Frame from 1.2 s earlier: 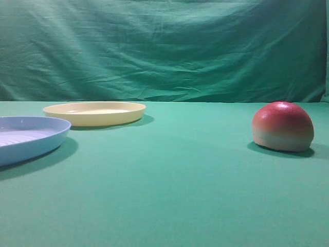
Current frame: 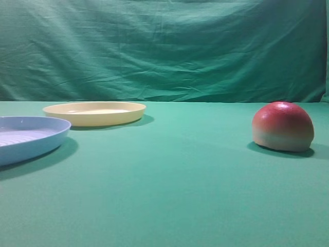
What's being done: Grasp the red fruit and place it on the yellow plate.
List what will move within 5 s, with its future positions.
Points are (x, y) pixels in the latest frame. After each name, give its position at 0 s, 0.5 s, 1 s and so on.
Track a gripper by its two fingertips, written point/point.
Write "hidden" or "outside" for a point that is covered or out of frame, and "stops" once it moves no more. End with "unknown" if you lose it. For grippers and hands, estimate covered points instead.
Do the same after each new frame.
red fruit: (283, 127) (283, 127) (283, 127) (283, 127) (283, 127) (283, 127) (285, 126) (287, 125) (253, 87) (150, 21) (94, 86)
black robot gripper: outside outside outside outside outside (305, 58)/(328, 52) (291, 89)/(321, 81) (269, 134)/(309, 122) (245, 97)/(266, 87) (142, 28)/(159, 21) (85, 93)/(106, 85)

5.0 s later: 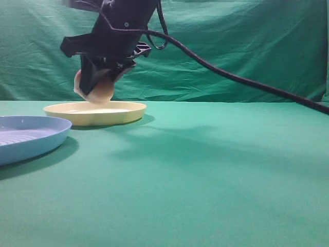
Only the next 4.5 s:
red fruit: (94, 86) (86, 104) stops
black robot gripper: (85, 93)/(106, 85) (69, 86)/(115, 78) outside outside outside outside outside outside outside outside

